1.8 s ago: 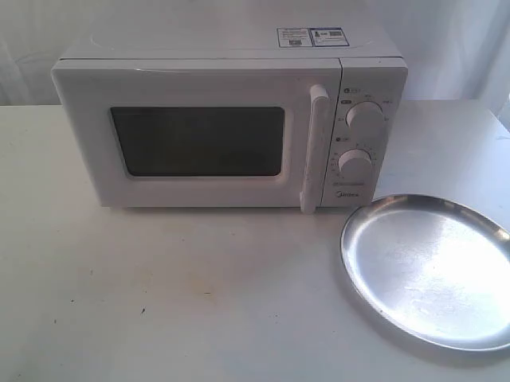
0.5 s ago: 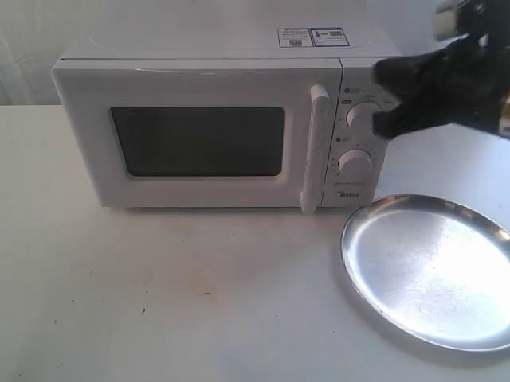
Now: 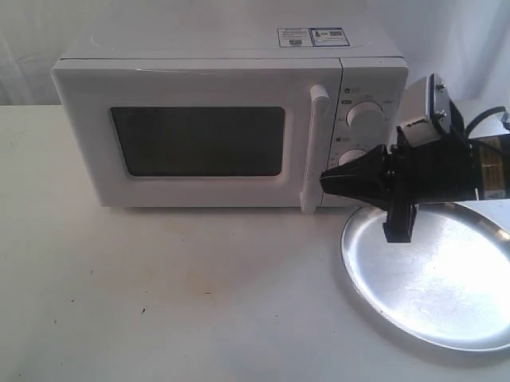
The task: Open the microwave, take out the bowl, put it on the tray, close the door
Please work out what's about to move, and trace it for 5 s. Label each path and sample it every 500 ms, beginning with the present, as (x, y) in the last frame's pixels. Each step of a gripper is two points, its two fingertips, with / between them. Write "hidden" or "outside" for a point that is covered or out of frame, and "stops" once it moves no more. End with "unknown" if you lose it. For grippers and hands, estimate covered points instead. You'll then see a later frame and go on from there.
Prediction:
white microwave door: (199, 137) (199, 137) (199, 137) (199, 137) (197, 138) (196, 141) (197, 150) (198, 150) (191, 160) (122, 208) (60, 234)
robot's right gripper: (324, 182)/(324, 182) (339, 181)/(339, 181) (315, 177)/(341, 140) (290, 182)/(314, 150) (284, 185)/(292, 173) (284, 191)/(290, 178) (289, 205)/(295, 191) (377, 205)/(377, 205) (336, 114)/(336, 114) (259, 204)/(259, 204) (218, 114)/(218, 114)

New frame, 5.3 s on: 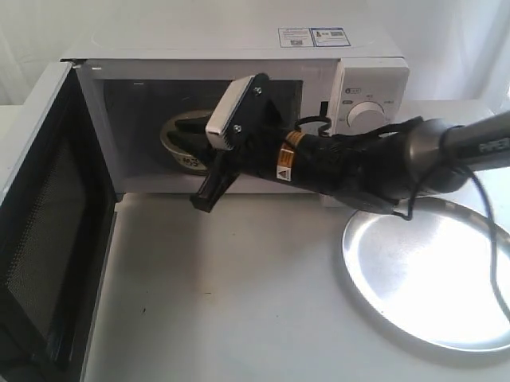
white microwave door: (41, 232) (41, 232) (41, 232) (41, 232) (41, 232) (41, 232) (41, 232) (45, 232) (78, 219) (180, 153) (200, 137)
cream bowl: (200, 140) (195, 137) (190, 135) (287, 225) (400, 229) (419, 233) (414, 240) stops
robot's right gripper: (168, 135)/(174, 125) (175, 167)/(194, 143) (158, 174)/(160, 171) (246, 255)/(247, 251) (374, 280)/(376, 276) (364, 237)/(372, 231) (266, 229)/(286, 212) outside (10, 113)/(10, 113) (184, 48)/(184, 47) (237, 47)/(237, 47)

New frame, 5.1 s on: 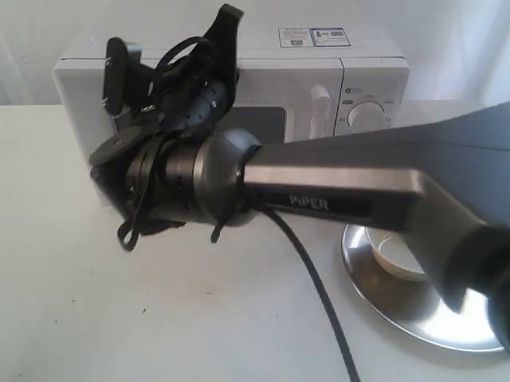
robot's right gripper: (218, 59)/(218, 59) (277, 130)/(277, 130) (359, 185)/(359, 185) (407, 143)/(407, 143) outside outside outside outside outside outside outside

